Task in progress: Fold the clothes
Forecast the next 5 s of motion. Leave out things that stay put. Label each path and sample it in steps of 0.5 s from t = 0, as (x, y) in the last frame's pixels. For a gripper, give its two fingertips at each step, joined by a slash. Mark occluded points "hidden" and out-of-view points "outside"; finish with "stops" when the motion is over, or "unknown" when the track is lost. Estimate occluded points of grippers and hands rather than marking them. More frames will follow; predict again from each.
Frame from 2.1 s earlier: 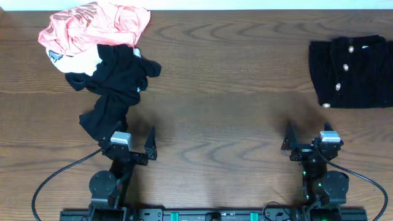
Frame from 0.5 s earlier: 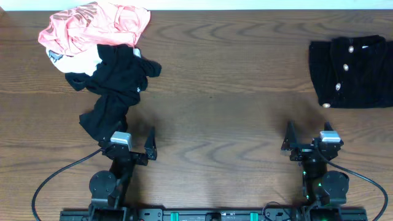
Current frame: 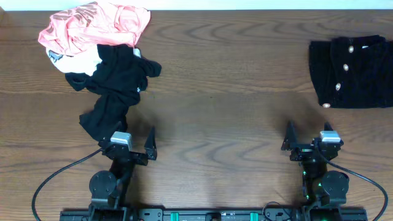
robot's left gripper: (122, 122)/(153, 127) (122, 122)/(153, 127) (122, 122)/(153, 127) (122, 122)/(153, 127) (122, 122)/(153, 127) (122, 122)/(153, 127) (122, 122)/(153, 127) (122, 121)/(153, 127) (123, 112)/(156, 119) (124, 88)/(157, 94) (114, 72)/(146, 73)
robot's right gripper: (292, 121)/(326, 123) (292, 121)/(326, 123) (292, 121)/(326, 123) (292, 121)/(326, 123) (292, 121)/(326, 123) (292, 121)/(326, 123) (292, 121)/(326, 123) (291, 120)/(325, 120) (281, 114)/(314, 107) (247, 75)/(269, 65) (228, 77)/(243, 69)

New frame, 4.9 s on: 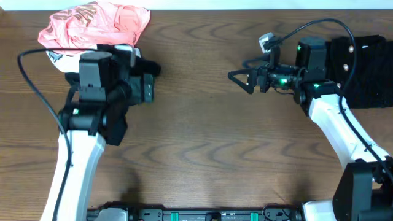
black polo shirt: (119, 74) (119, 74) (119, 74) (119, 74) (114, 71) (103, 62) (114, 64) (131, 68) (128, 66) (131, 68) (134, 76)
dark crumpled garment: (106, 110) (106, 110) (106, 110) (106, 110) (107, 106) (104, 100) (110, 94) (116, 84) (109, 81) (117, 82) (117, 85)
robot's left gripper: (119, 74)/(152, 78) (104, 75)/(134, 72) (97, 69)/(127, 68) (106, 70)/(113, 70) (89, 44)/(90, 43) (70, 26)/(72, 25) (103, 22)/(105, 22) (99, 25)/(101, 25) (99, 25)/(101, 25) (101, 30)/(103, 30) (102, 36)/(104, 36)
robot's right gripper: (229, 74)/(242, 64) (215, 89)/(238, 80) (215, 89)/(240, 80) (216, 89)/(241, 80) (216, 86)/(240, 78) (213, 89)/(237, 81) (201, 89)/(221, 79) (200, 88)/(220, 72) (168, 110)/(184, 85) (144, 118)/(159, 90) (135, 105)/(137, 100)

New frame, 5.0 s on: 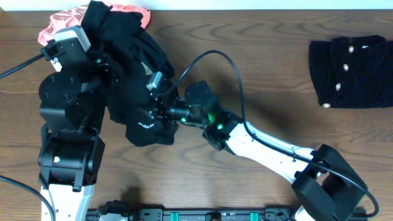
black polo shirt: (134, 76) (137, 89) (173, 96) (192, 100) (198, 98) (208, 97) (217, 94) (221, 92) (223, 87) (223, 91) (225, 91)
dark crumpled garment: (117, 85) (114, 89) (111, 95) stops
robot's left gripper: (102, 36)/(104, 36) (50, 46)/(83, 27) (63, 45)/(98, 30) (97, 67)/(129, 58) (136, 80)/(166, 80) (156, 86)/(184, 88) (168, 85)/(194, 89) (178, 86)/(200, 96) (187, 87)/(204, 102) (191, 88)/(208, 106) (208, 94)/(208, 95)
robot's right gripper: (135, 105)/(137, 100) (153, 100)/(153, 100) (184, 79)/(184, 79) (187, 76)/(187, 76) (192, 70)/(192, 70) (202, 70)/(202, 70) (215, 63)/(215, 63) (219, 61)/(219, 61) (223, 58)/(223, 58) (222, 59)/(222, 59) (220, 62)/(223, 59)

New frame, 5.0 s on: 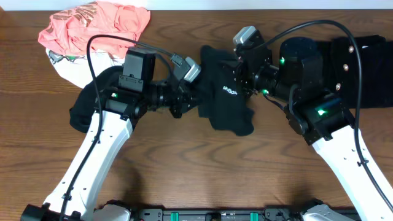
black polo shirt: (225, 91) (221, 103) (207, 85) (195, 76) (180, 65) (166, 59) (164, 58) (159, 60) (158, 63) (156, 71) (172, 64)
robot's left gripper: (208, 94)/(208, 95) (213, 64)/(214, 65) (193, 24)/(193, 25) (174, 3)/(174, 3) outside outside outside outside outside outside outside
robot's right gripper: (220, 62)/(223, 59) (225, 71)/(244, 58) (228, 83)/(250, 78) (225, 88)/(245, 88) (218, 89)/(237, 87) (196, 95)/(212, 95) (194, 93)/(208, 94) (191, 83)/(204, 84) (189, 83)/(202, 84) (195, 81)/(195, 81) (237, 54)/(237, 54)

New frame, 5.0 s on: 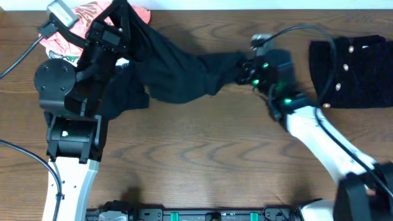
black polo shirt: (172, 64) (193, 54) (204, 80) (219, 100) (246, 98) (239, 94) (222, 43) (236, 21) (234, 53) (233, 65) (236, 76)
robot's left gripper: outside outside (91, 31)/(91, 31) (109, 40)/(109, 40) (122, 38)/(123, 38) (140, 38)/(141, 38) outside outside (149, 45)/(150, 45) (150, 73)/(151, 73) (147, 53)/(147, 53)
robot's right gripper: (237, 54)/(237, 54) (279, 31)/(279, 31) (335, 36)/(335, 36) (351, 55)/(351, 55) (385, 83)/(385, 83) (348, 61)/(348, 61) outside outside (317, 47)/(317, 47) (311, 70)/(311, 70) (312, 57)/(312, 57)

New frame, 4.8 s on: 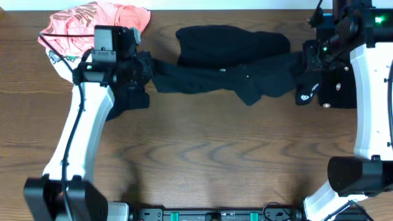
black polo shirt: (234, 64) (239, 94) (246, 131) (247, 148) (235, 128) (230, 114) (224, 101) (222, 96) stops
robot's left gripper: (152, 63)/(153, 62) (133, 56)/(134, 57) (115, 92)/(116, 92) (108, 103)/(109, 103) (131, 58)/(132, 58) (148, 23)/(149, 23) (146, 15)/(167, 15) (144, 34)/(170, 31) (155, 87)/(182, 88) (136, 75)/(164, 76) (132, 76)/(158, 76)
robot's right gripper: (308, 63)/(308, 63) (336, 65)/(336, 65) (376, 113)/(376, 113) (390, 124)/(390, 124) (350, 64)/(350, 64) (312, 29)/(312, 29) (280, 21)/(302, 20) (270, 39)/(300, 39) (265, 75)/(291, 74) (248, 74)/(273, 71) (246, 73)/(271, 69)

